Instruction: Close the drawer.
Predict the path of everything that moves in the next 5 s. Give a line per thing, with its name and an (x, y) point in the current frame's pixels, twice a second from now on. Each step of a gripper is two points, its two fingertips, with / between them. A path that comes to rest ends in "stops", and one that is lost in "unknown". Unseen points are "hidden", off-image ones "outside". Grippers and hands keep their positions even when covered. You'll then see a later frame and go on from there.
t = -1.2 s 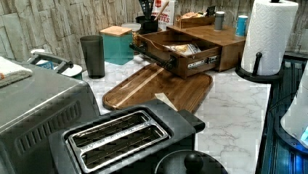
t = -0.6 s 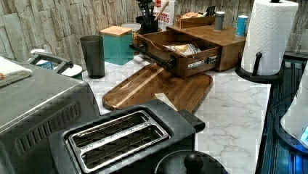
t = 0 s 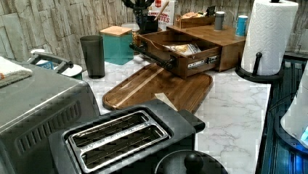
wooden drawer with black handle: (176, 52) (176, 52) (176, 52) (176, 52) (177, 52) (178, 51) (182, 50) (191, 49) (203, 46) stops
black robot gripper: (141, 32)/(143, 31) (138, 43)/(141, 42) (140, 51)/(142, 51) (135, 55)/(138, 54) (140, 59)/(142, 59) (144, 62)/(147, 62) (149, 60)/(152, 59) (160, 56)/(162, 55) (174, 49)/(177, 49) (177, 49)/(180, 48) (177, 49)/(180, 48)

